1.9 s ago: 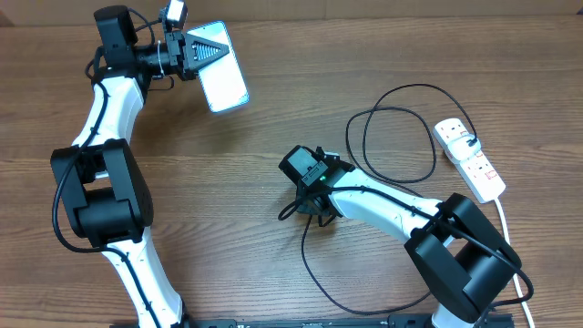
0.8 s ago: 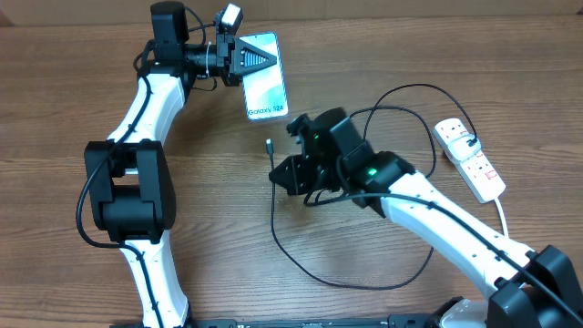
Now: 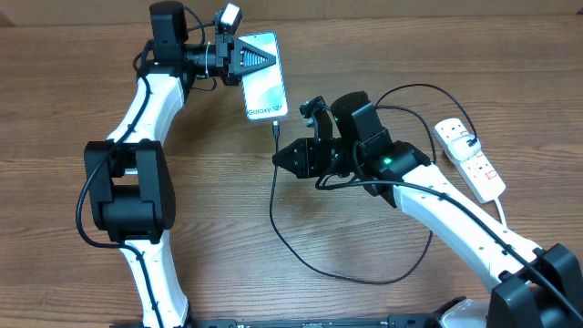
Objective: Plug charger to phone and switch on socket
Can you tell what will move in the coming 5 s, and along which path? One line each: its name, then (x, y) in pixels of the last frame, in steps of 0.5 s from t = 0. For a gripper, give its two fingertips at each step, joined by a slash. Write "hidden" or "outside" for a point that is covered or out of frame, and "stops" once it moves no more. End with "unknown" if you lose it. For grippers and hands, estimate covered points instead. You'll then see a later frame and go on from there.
robot's left gripper: (274, 59)/(274, 59) (284, 62)/(284, 62) (286, 63)/(286, 62) (286, 63)/(286, 62) (286, 63)/(286, 62) (286, 63)/(286, 62) (286, 63)/(286, 62) (286, 63)/(286, 62) (286, 63)/(286, 62) (286, 63)/(286, 62) (273, 47)/(273, 46)

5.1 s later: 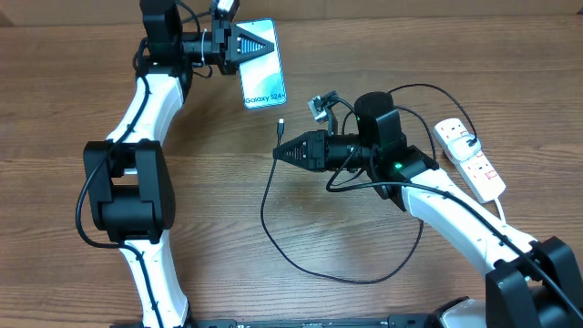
Galaxy smartphone: (261, 64) (273, 68) (278, 69) stops
robot's left gripper: (273, 47)/(273, 46) (286, 51)/(286, 51) (289, 52)/(289, 52) (292, 53)/(292, 53) stops

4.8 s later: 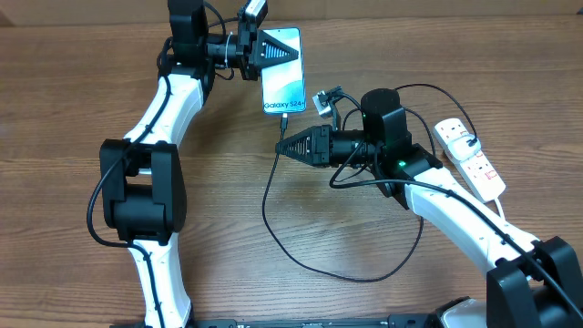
Galaxy smartphone: (282, 70) (282, 70) (282, 69) (282, 69) (255, 62) (211, 55) (195, 53) (195, 53) (206, 56) (244, 62) (260, 66)
robot's left gripper: (296, 54)/(296, 54) (296, 54)/(296, 54) (296, 53)/(296, 53) (296, 53)/(296, 52) (287, 49)/(287, 49) (194, 34)/(194, 33) (204, 34)/(203, 34) (204, 34)/(203, 34) (206, 36)/(206, 36) (259, 45)/(259, 45) (272, 49)/(272, 48)
robot's right gripper: (279, 148)/(279, 148) (279, 147)/(279, 147) (279, 146)/(279, 146) (296, 127)/(296, 127) (293, 160)/(297, 161) (282, 169)/(299, 169) (262, 168)/(278, 166) (265, 169)/(277, 167) (279, 170)/(279, 170) (262, 182)/(262, 182) (270, 176)/(270, 176)

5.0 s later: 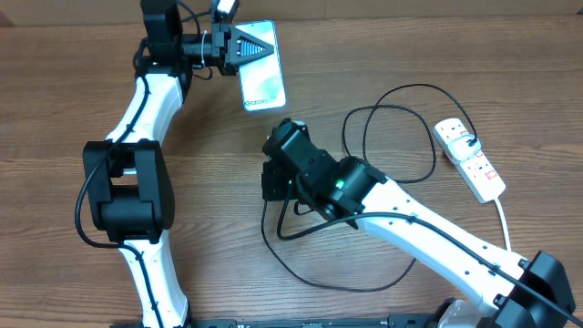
robot's right gripper: (270, 176)/(270, 176) (265, 155)/(265, 155) (266, 152)/(266, 152) (262, 154)/(262, 154) (261, 154)/(261, 154) (266, 150)/(266, 150) (266, 150)/(266, 150) (262, 149)/(262, 149) (267, 137)/(267, 137) (265, 136)/(265, 136) (274, 125)/(274, 125)

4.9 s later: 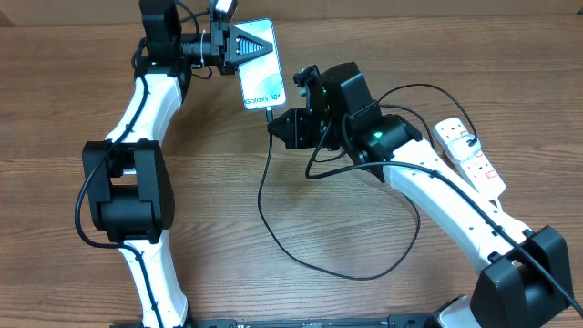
Galaxy smartphone: (260, 64) (260, 64) (260, 65) (245, 61) (205, 57) (187, 56) (189, 57) (191, 60) (198, 63) (254, 69) (254, 68)
black charger cable: (364, 175) (364, 175) (363, 175) (365, 177) (365, 179) (365, 179) (366, 179) (369, 181) (371, 185) (367, 184) (364, 180)
robot's left gripper: (271, 47)/(271, 47) (271, 47)/(271, 47) (271, 48)/(271, 47) (265, 46)/(265, 46) (194, 37)/(194, 36) (197, 37)/(197, 37) (198, 38)/(198, 37) (198, 39)/(198, 39) (204, 44)/(204, 44) (274, 53)/(274, 53) (264, 50)/(264, 50)
robot's right gripper: (273, 127)/(273, 127) (271, 126)/(271, 126) (269, 126)/(269, 126) (286, 144)/(286, 144) (273, 157)/(295, 158) (270, 143)/(290, 144) (268, 155)/(282, 155) (276, 154)/(277, 154) (284, 167)/(284, 167) (255, 185)/(255, 185) (258, 164)/(258, 164)

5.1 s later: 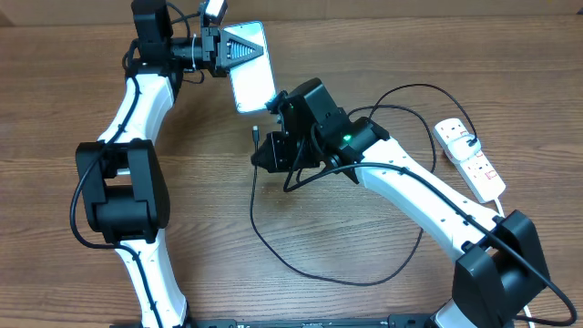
robot's right gripper: (256, 160)/(256, 160) (257, 147)/(257, 147) (263, 143)/(263, 143) (259, 145)/(259, 145) (259, 144)/(259, 144) (258, 143)/(258, 143) (255, 142)/(255, 142) (254, 142)/(254, 142) (253, 142)/(253, 142) (262, 135)/(262, 135) (264, 130)/(264, 130)

